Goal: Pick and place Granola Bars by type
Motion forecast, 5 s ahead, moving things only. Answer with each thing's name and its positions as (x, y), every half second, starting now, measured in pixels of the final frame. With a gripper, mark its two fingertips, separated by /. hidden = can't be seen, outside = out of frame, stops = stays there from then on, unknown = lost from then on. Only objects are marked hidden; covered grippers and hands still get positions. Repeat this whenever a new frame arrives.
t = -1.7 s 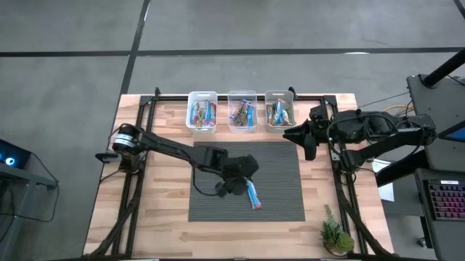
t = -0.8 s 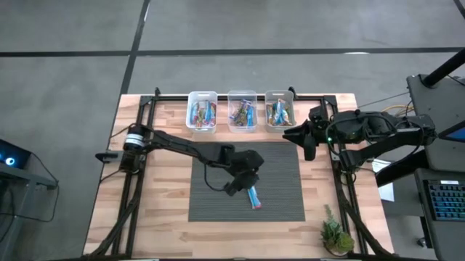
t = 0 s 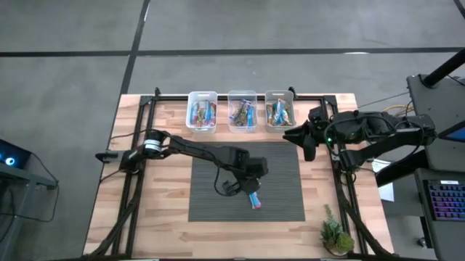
blue granola bar: (252, 194) (252, 194) (252, 194) (252, 194) (253, 193) (253, 193) (254, 191) (256, 190) (257, 189) (257, 185) (254, 168)
robot's left gripper: (254, 184)/(246, 190) (255, 184)/(246, 189) (256, 182)/(247, 187) (252, 181)/(244, 186) (252, 180)/(245, 184) (250, 180)/(245, 183) (251, 180)/(247, 183) (252, 179)/(248, 182) (251, 179)/(248, 181) (254, 175)/(251, 177) (247, 162)/(245, 165)

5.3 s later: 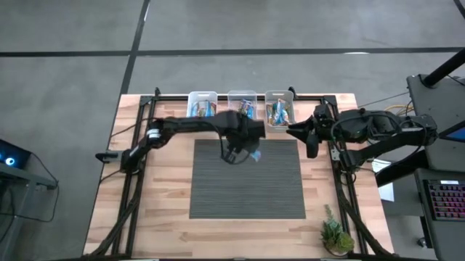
blue granola bar: (251, 150) (236, 117) (219, 104) (207, 105) (205, 110) stops
robot's left gripper: (240, 144)/(238, 147) (225, 116)/(225, 119) (209, 104)/(211, 106) (200, 105)/(203, 106) (198, 113)/(201, 113) (198, 116)/(201, 116) (197, 116)/(204, 116) (204, 122)/(210, 122) (210, 110)/(210, 110) (214, 107)/(214, 107) (216, 130)/(216, 130)

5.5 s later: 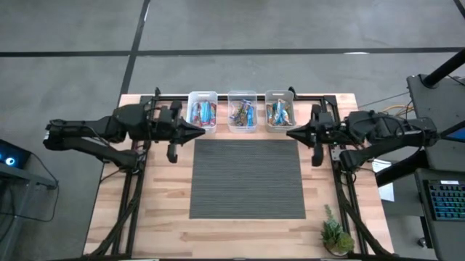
robot's left gripper: (206, 131)/(206, 131) (200, 136)/(200, 136) (204, 143)/(204, 143) (199, 137)/(199, 137) (201, 135)/(201, 135) (202, 144)/(202, 144) (199, 155)/(199, 155) (195, 156)/(195, 156) (194, 160)/(194, 160) (191, 158)/(191, 158) (188, 153)/(188, 153)
robot's right gripper: (286, 133)/(286, 133) (299, 134)/(299, 134) (296, 135)/(296, 135) (310, 132)/(310, 132) (305, 145)/(305, 145) (299, 151)/(299, 151) (298, 163)/(298, 163) stops

